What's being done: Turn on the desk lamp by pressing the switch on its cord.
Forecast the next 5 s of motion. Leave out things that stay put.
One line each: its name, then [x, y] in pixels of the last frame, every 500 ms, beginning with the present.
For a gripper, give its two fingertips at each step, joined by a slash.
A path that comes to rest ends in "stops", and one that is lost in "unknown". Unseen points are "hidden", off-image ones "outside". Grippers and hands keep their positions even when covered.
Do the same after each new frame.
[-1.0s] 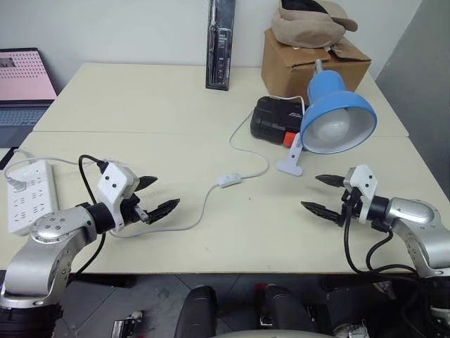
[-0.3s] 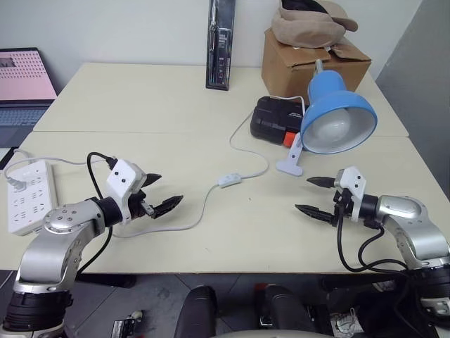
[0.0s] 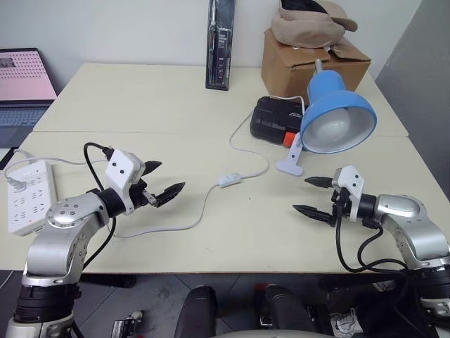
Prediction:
white inline cord switch: [230, 180] [230, 180] [230, 180] [230, 180] [232, 179] [243, 175] [241, 161] [243, 160] [246, 160] stops
left gripper: [162, 163]/[186, 182] [184, 164]/[201, 185] [218, 170]/[227, 193] [221, 176]/[229, 195] [223, 176]/[228, 186] [234, 172]/[239, 183] [231, 160]/[238, 170] [234, 159]/[242, 168] [238, 158]/[245, 168] stops
right gripper: [304, 180]/[292, 206] [297, 179]/[281, 202] [290, 183]/[269, 200] [291, 184]/[269, 201] [291, 186]/[269, 202] [274, 202]/[256, 206] [257, 173]/[252, 163] [250, 165]/[243, 154] stops

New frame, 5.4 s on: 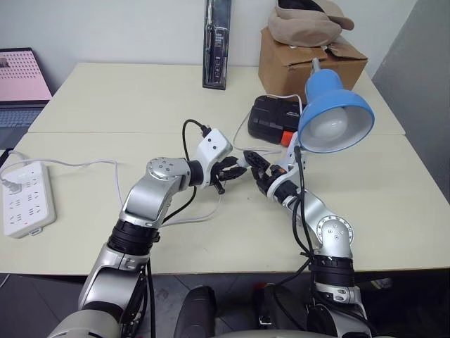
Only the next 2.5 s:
white inline cord switch: [247, 161] [248, 162] [248, 161] [246, 162] [245, 170] [245, 175]
left gripper: [239, 159]/[247, 169] [240, 160]/[247, 170] [239, 159]/[247, 169] [237, 159]/[245, 170] [232, 167]/[242, 183] [226, 168]/[236, 189]
right gripper: [249, 163]/[244, 151] [248, 164]/[245, 155] [250, 164]/[245, 155] [260, 168]/[253, 160] [283, 176]/[269, 188] [297, 182]/[279, 208]

